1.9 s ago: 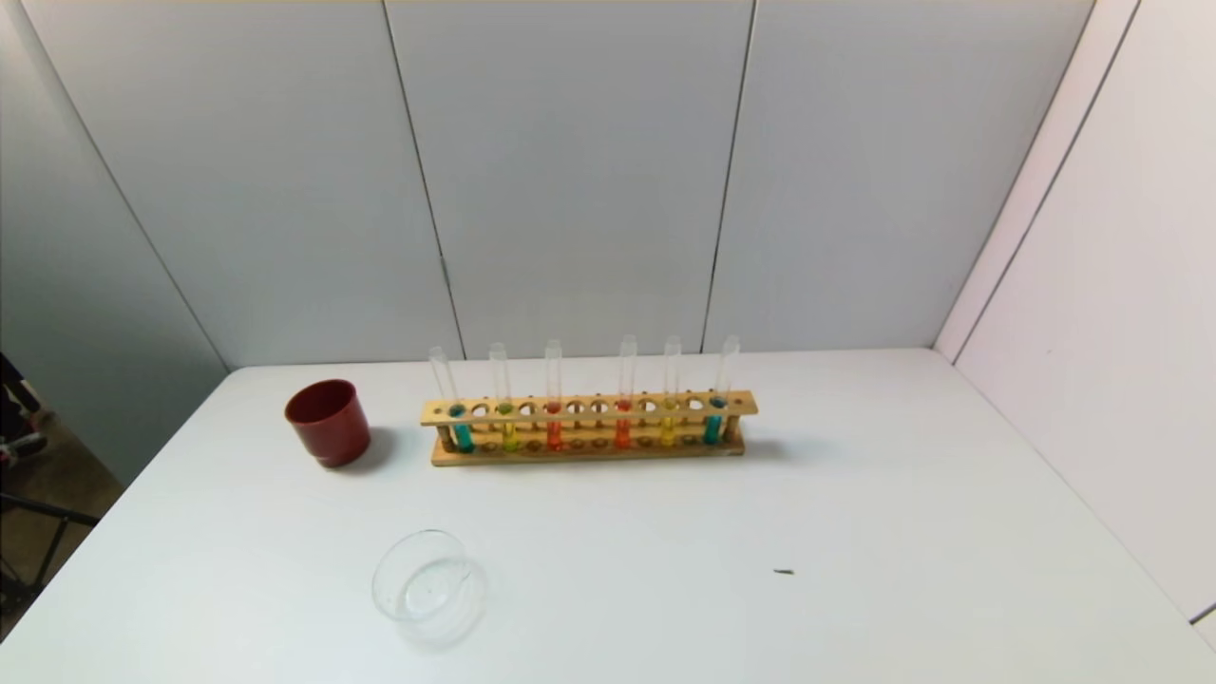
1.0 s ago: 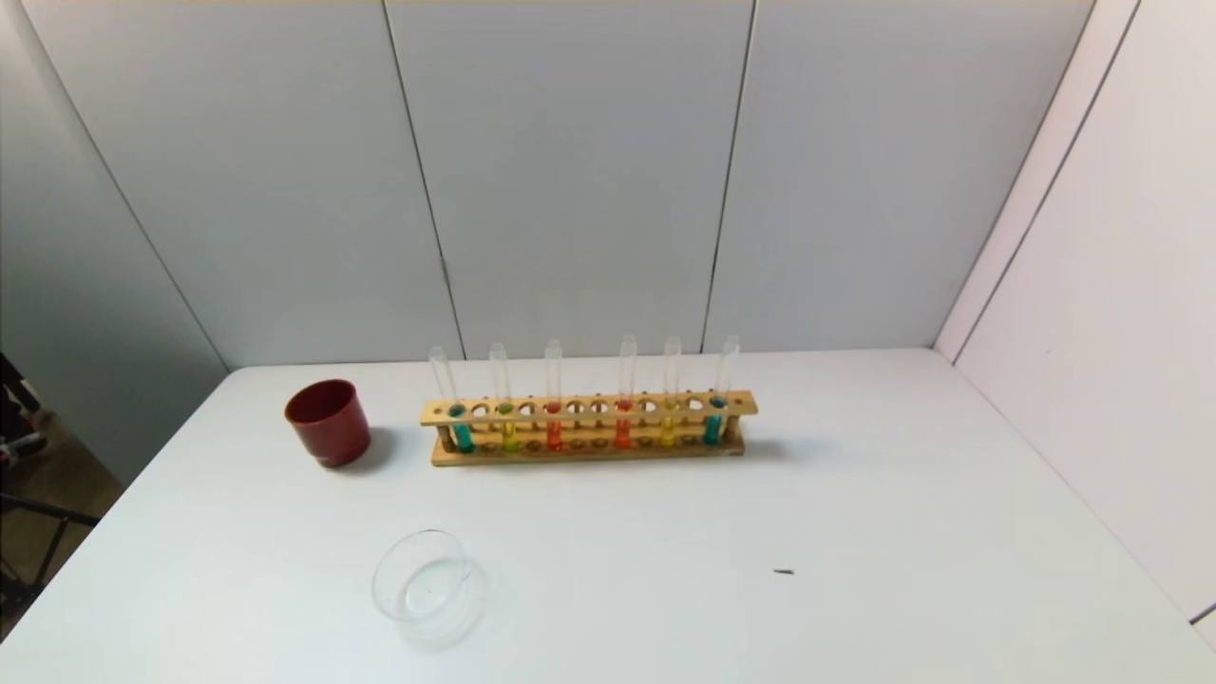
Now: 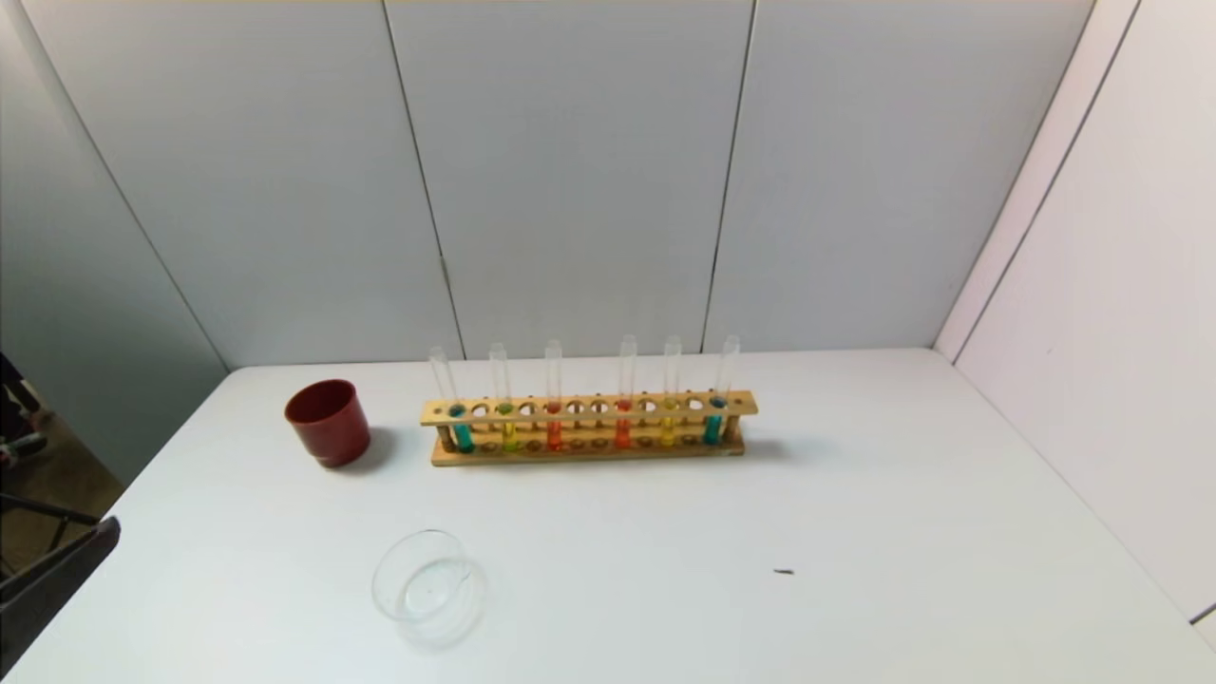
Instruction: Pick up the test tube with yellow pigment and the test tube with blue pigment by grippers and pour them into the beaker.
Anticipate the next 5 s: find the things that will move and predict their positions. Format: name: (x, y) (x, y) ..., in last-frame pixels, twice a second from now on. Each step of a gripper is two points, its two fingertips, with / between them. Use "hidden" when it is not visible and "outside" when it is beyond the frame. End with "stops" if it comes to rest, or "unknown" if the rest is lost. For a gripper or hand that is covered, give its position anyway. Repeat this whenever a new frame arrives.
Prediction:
test tube with blue pigment: (452, 401) (452, 401) (452, 401) (452, 401) (452, 401) (452, 401) (452, 401) (452, 400) (448, 394) (441, 375) (434, 356)
robot's left gripper: outside/(117, 525) (169, 384)/(275, 420) (291, 353)/(379, 378) (363, 376)/(440, 384) (398, 374)/(472, 376) (409, 371)/(481, 372) (419, 371)/(475, 372) (442, 375)/(453, 376) (440, 371)/(451, 371) (431, 358)/(443, 359) (427, 333)/(439, 334)

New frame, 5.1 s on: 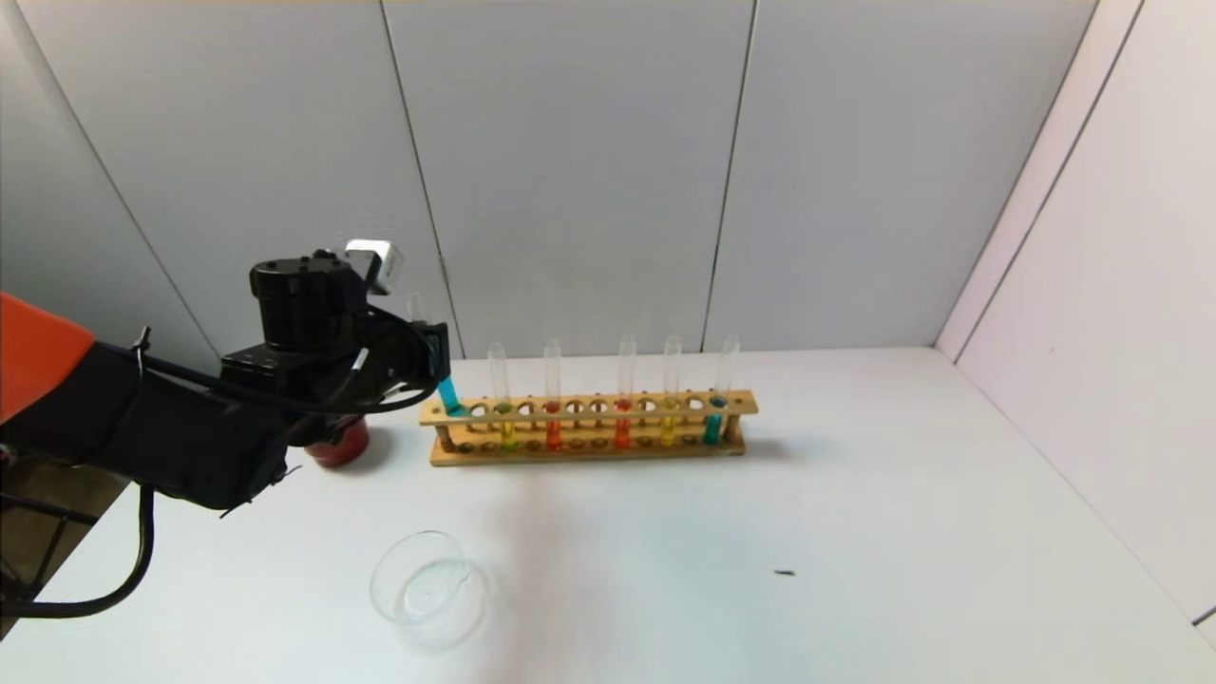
test tube with blue pigment: (433, 353) (425, 330) (391, 348) (295, 459) (287, 512) (285, 554) (297, 574) (298, 593) (286, 608) stops
robot's left gripper: (427, 330)/(438, 331) (424, 300)/(437, 300) (391, 315)/(405, 317) (298, 423)/(312, 429) (298, 474)/(312, 482) (314, 516)/(326, 527) (340, 531)/(349, 543) (348, 544)/(356, 557) (335, 571)/(342, 585) stops

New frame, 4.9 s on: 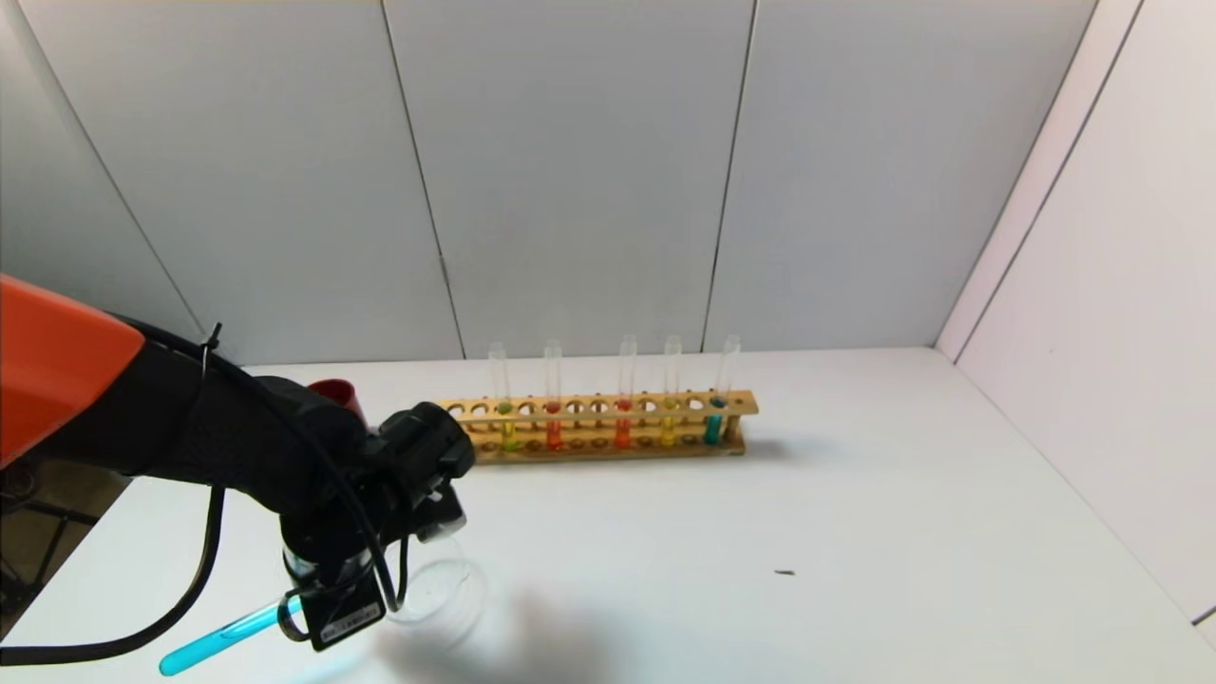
test tube with blue pigment: (279, 612) (281, 604) (279, 604) (283, 598) (286, 587) stops
robot's left gripper: (333, 578)/(338, 593) (338, 575)/(341, 591) (337, 578)/(339, 595) (340, 576)/(343, 592) (344, 564)/(345, 580) (351, 573)/(352, 590) (356, 578)/(356, 594) (357, 583)/(357, 600) (352, 579)/(352, 596) stops

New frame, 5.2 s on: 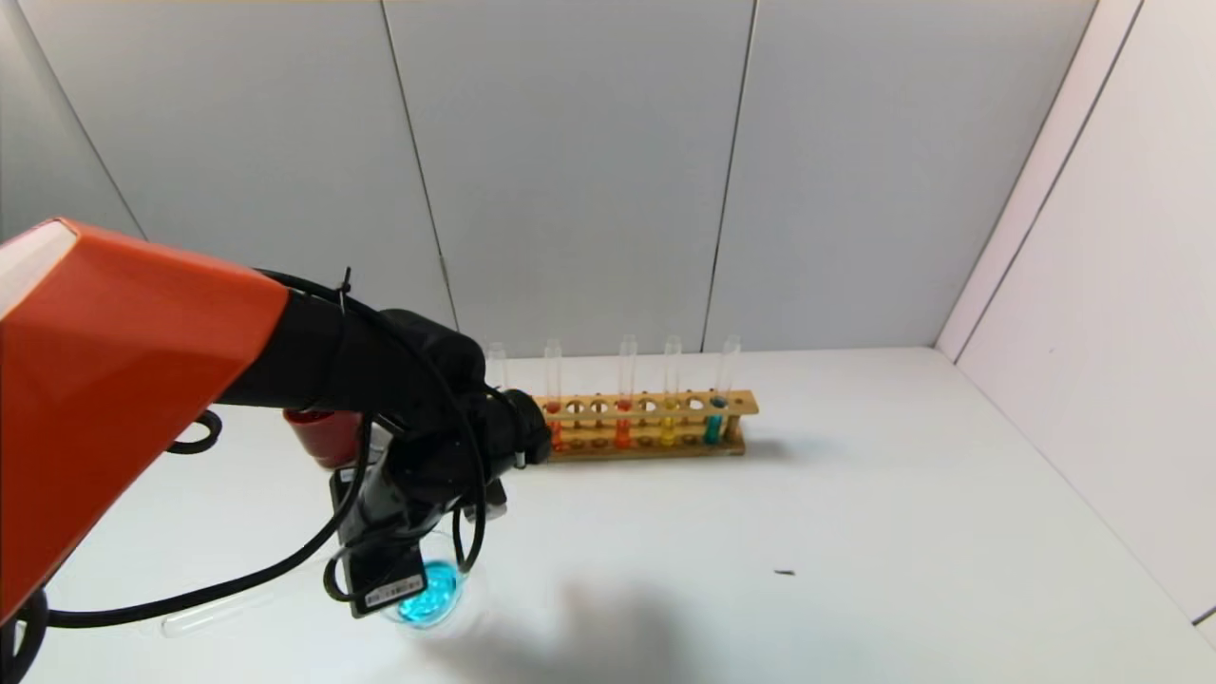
test tube with blue pigment: (293, 585) (299, 472) (243, 342) (258, 294) (287, 314) (312, 331) (325, 341) (328, 362) (328, 381) (333, 386) (336, 389)
robot's left gripper: (356, 548)/(361, 564) (338, 399)/(353, 407) (258, 282)/(276, 286) (265, 255)/(282, 257) (295, 279)/(310, 281) (317, 303)/(330, 304) (331, 309)/(343, 309) (331, 325)/(343, 325) (324, 349)/(338, 349) (292, 343)/(353, 346) (291, 335)/(381, 342)

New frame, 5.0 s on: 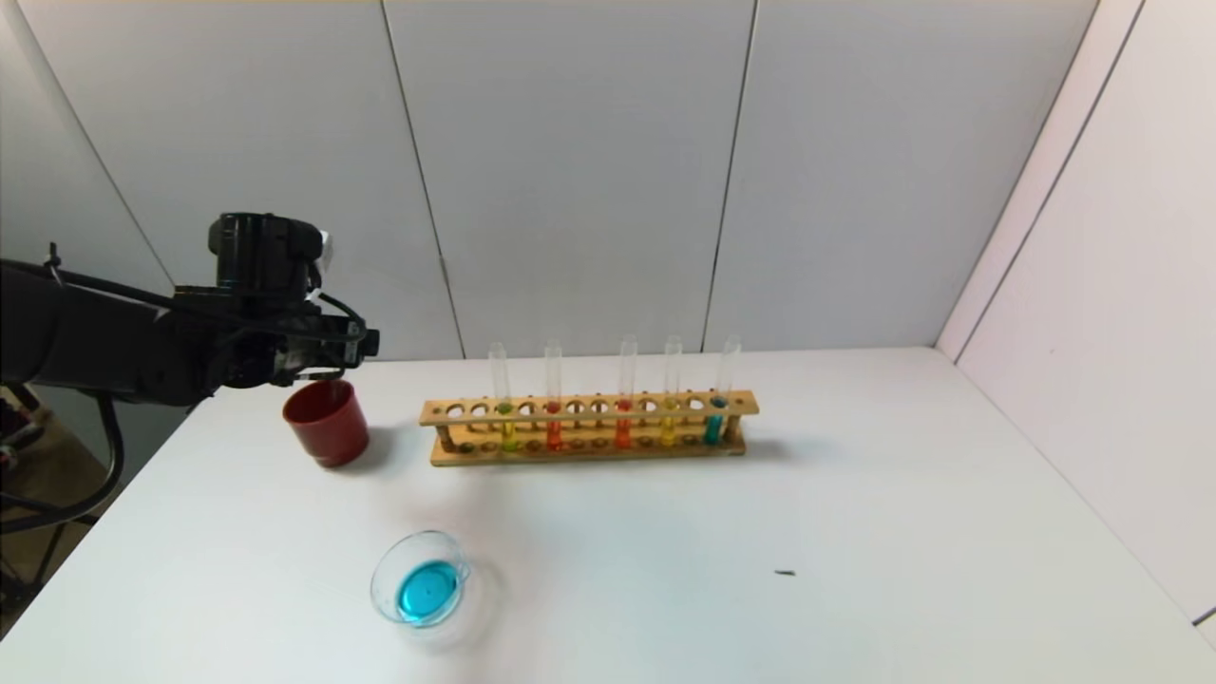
test tube with yellow pigment: (504, 399) (504, 399) (504, 399) (504, 399) (504, 399) (503, 399) (503, 399) (502, 399) (494, 377) (486, 353) (452, 365)
robot's left gripper: (291, 335)/(381, 342) (369, 358)/(465, 362) (406, 368)/(499, 370) (455, 379)/(540, 383) (454, 371)/(537, 373) (455, 373)/(535, 375) (475, 377)/(514, 378) (489, 375)/(501, 375) (492, 355)/(505, 355) (486, 328)/(499, 329) (475, 297)/(489, 298)

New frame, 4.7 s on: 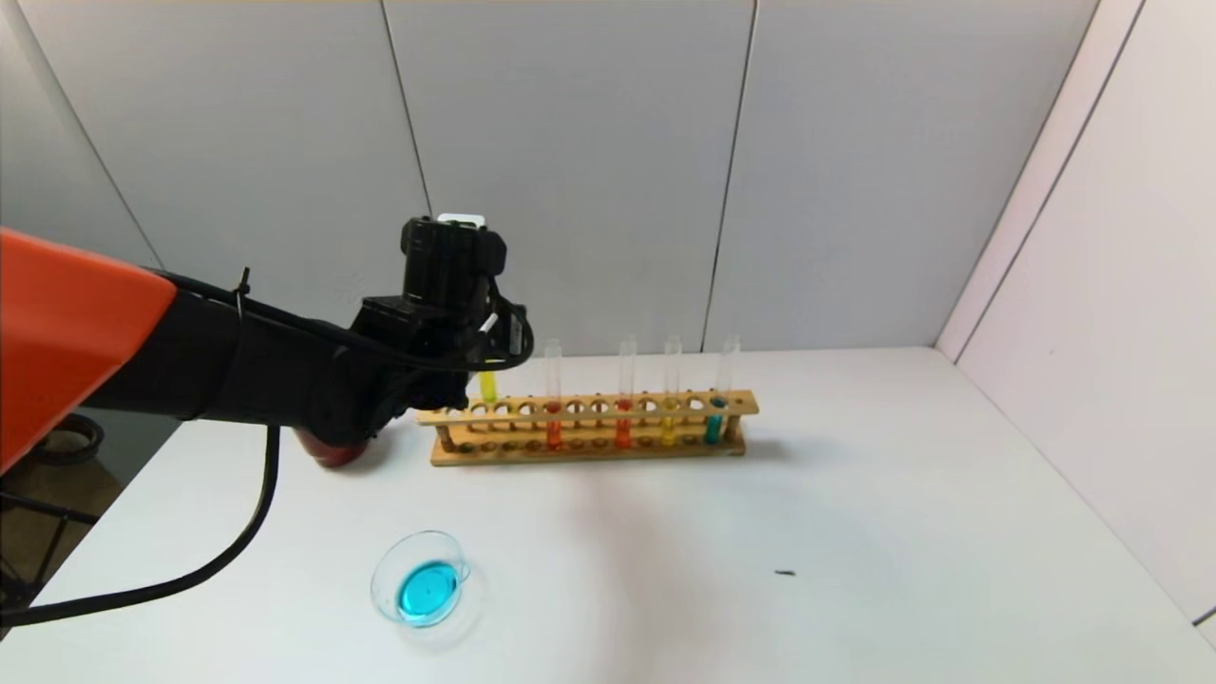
test tube with yellow pigment: (483, 342) (425, 385) (367, 428) (313, 470) (302, 508) (300, 540) (298, 574) (298, 601) (299, 614) (286, 620) (280, 621)
robot's left gripper: (482, 313)/(495, 314) (460, 294)/(475, 295) (381, 352)/(397, 355) (326, 433)/(342, 440) (321, 469)/(335, 479) (330, 498)/(340, 511) (337, 535)/(345, 550) (345, 573)/(349, 589) (342, 589)/(346, 606) (327, 596)/(329, 614) (329, 600)/(330, 618)

